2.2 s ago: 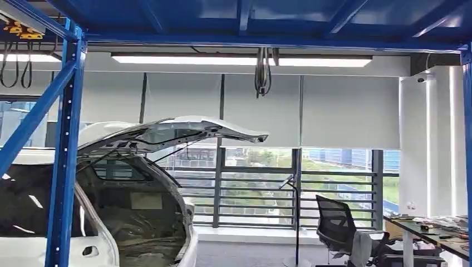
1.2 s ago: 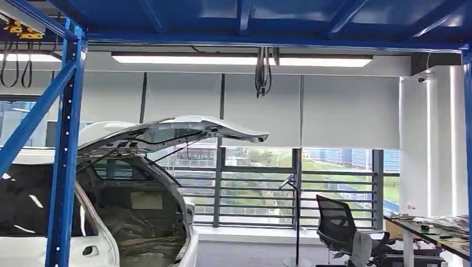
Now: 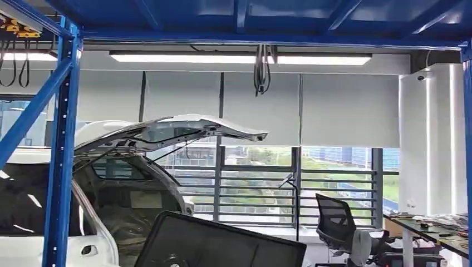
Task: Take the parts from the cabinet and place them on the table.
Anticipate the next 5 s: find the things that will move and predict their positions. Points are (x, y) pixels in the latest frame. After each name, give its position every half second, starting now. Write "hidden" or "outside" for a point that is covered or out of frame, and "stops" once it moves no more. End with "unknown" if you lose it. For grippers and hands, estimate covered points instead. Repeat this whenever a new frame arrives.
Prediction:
black plastic panel: (220, 251) (201, 260) (199, 261) (196, 263) (193, 263) (198, 262) (202, 261) (189, 263) (192, 263) hidden hidden

